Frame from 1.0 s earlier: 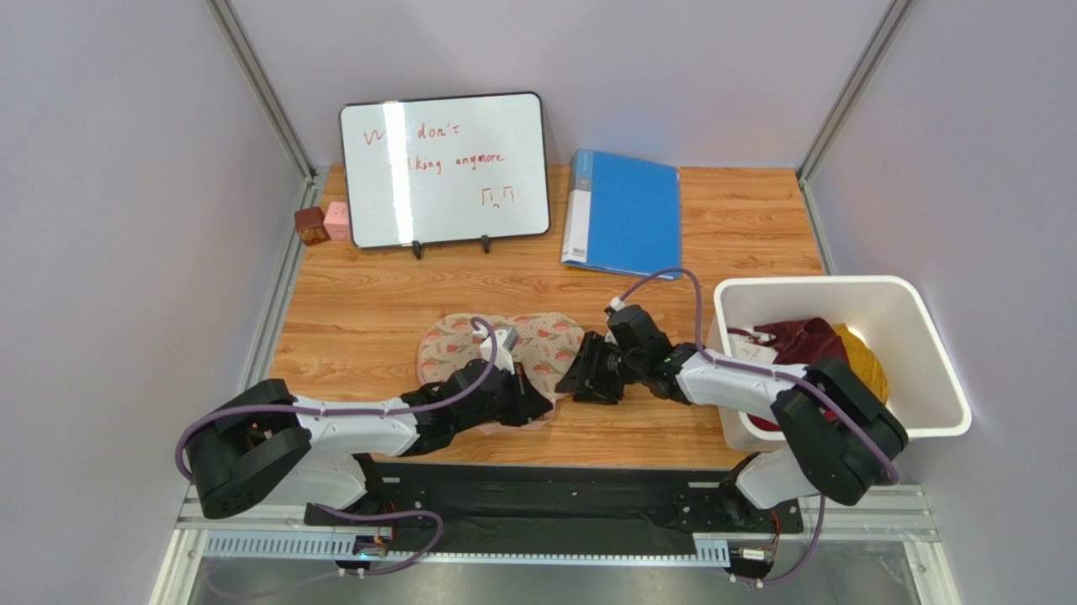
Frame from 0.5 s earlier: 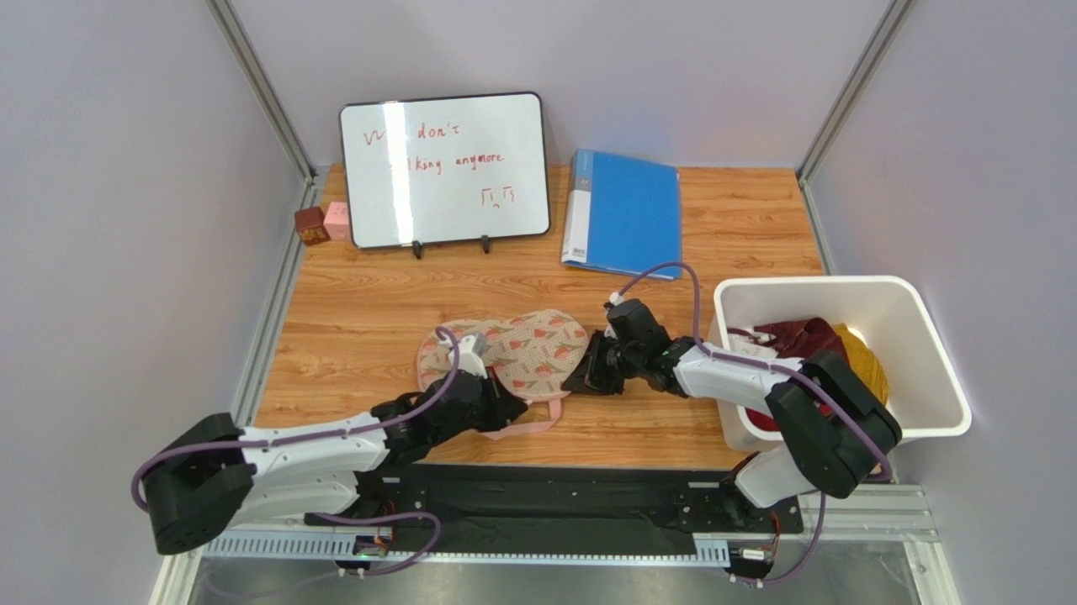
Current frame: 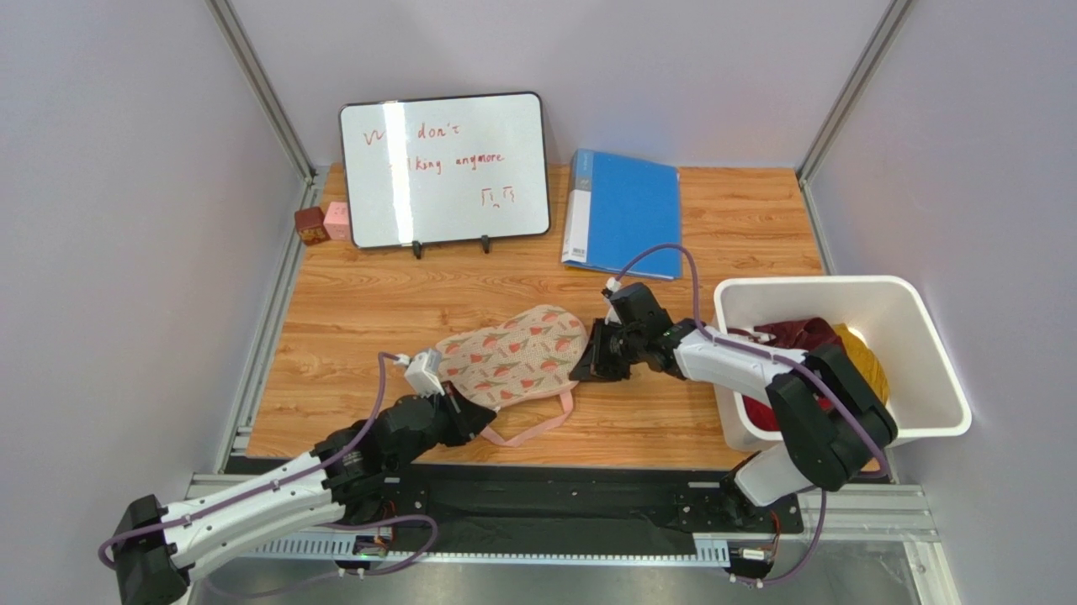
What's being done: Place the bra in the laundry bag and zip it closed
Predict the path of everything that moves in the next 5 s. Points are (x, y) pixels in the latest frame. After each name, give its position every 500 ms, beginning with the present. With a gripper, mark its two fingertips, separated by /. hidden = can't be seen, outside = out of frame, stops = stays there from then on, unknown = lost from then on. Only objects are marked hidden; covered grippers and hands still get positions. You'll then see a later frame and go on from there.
pink patterned laundry bag: (512, 358) (520, 358) (527, 365) (528, 364) (522, 348) (482, 364) (479, 370) (480, 366) (483, 353) (464, 356) (469, 384)
robot's left gripper: (494, 412)/(494, 412) (511, 414)/(511, 414) (534, 405)/(534, 405) (533, 409)/(533, 409) (497, 419)/(497, 419) (519, 427)/(519, 427) (538, 422)/(538, 422) (532, 419)/(532, 419) (508, 428)/(508, 428) (509, 432)/(509, 432) (536, 419)/(536, 419)
robot's right gripper: (575, 377)/(575, 377) (568, 375)/(596, 379) (546, 388)/(568, 394) (544, 393)/(545, 393) (557, 367)/(557, 367) (512, 353)/(526, 353) (545, 408)/(566, 409) (530, 407)/(535, 408) (548, 395)/(548, 395) (517, 369)/(520, 369) (541, 397)/(564, 397)

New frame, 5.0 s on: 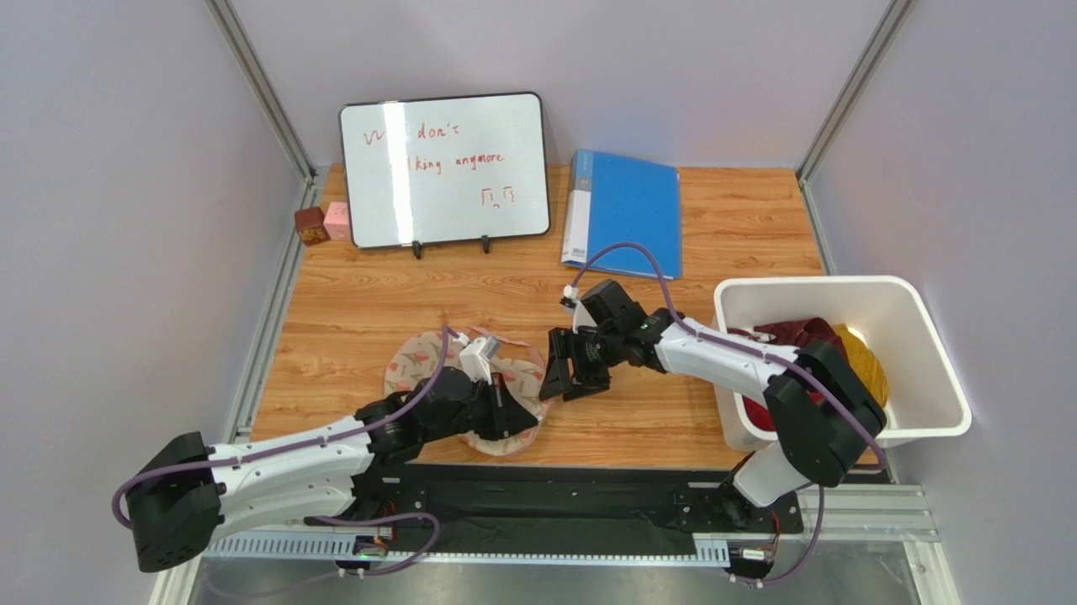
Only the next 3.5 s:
pink patterned laundry bag: (469, 387) (466, 387) (460, 390) (477, 356) (487, 352) (498, 353) stops
robot's left gripper: (536, 419)/(536, 419) (538, 419)/(538, 419) (533, 419)/(533, 419) (507, 427)/(507, 427) (491, 426)/(501, 424) (507, 417)/(529, 419) (554, 418)/(575, 439) (516, 414)/(525, 434)
robot's right gripper: (541, 398)/(563, 398) (535, 394)/(543, 396) (538, 389)/(538, 389) (554, 355)/(554, 355) (565, 344)/(565, 344) (566, 356)/(603, 353) (582, 428)/(622, 413) (594, 424)/(613, 424)

